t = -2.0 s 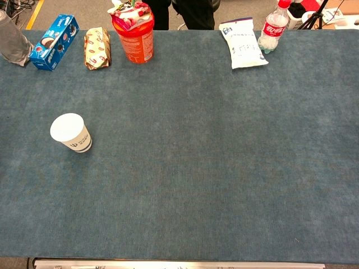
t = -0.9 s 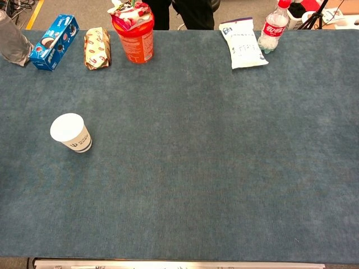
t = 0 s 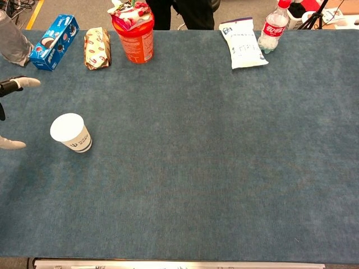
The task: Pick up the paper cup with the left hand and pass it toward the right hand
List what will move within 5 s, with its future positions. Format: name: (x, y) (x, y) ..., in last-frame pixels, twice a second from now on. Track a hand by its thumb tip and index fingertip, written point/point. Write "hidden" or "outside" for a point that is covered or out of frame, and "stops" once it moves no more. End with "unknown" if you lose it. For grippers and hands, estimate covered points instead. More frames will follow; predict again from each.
white paper cup: (72, 133) (72, 133) (72, 133) (72, 133) (72, 133) (72, 134) (72, 135) (73, 135) (73, 131) (81, 120) (104, 109)
left robot hand: (25, 145)/(40, 83) (38, 151)/(61, 93) (53, 154)/(78, 101) (64, 153)/(90, 102) (71, 153)/(96, 107) (72, 152)/(93, 115) (74, 150)/(91, 120) (77, 149)/(89, 121) (77, 144)/(89, 116) (86, 134)/(97, 105) (108, 121)/(119, 92)
right robot hand: outside outside outside outside outside outside outside outside outside (320, 110)/(320, 54) (274, 113)/(273, 54)

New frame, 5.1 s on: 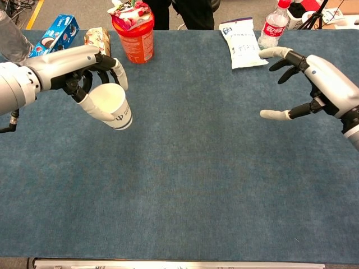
white paper cup: (111, 106) (130, 101) (147, 100) (156, 102) (163, 105) (171, 107) (176, 110) (178, 112) (179, 114) (180, 117) (180, 119)
left robot hand: (114, 118)/(126, 89) (133, 114)/(146, 83) (150, 112)/(163, 81) (159, 115)/(173, 83) (167, 118)/(181, 86) (175, 120)/(190, 88) (181, 123)/(196, 91) (183, 126)/(199, 94) (185, 127)/(200, 96) (184, 128)/(199, 97) (182, 130)/(202, 92)
right robot hand: (261, 113)/(260, 54) (233, 119)/(233, 59) (214, 124)/(216, 65) (201, 129)/(203, 71) (190, 131)/(190, 73) (184, 133)/(183, 74) (179, 136)/(180, 76) (174, 143)/(174, 82) (169, 144)/(171, 83) (169, 143)/(173, 95) (170, 142)/(176, 103)

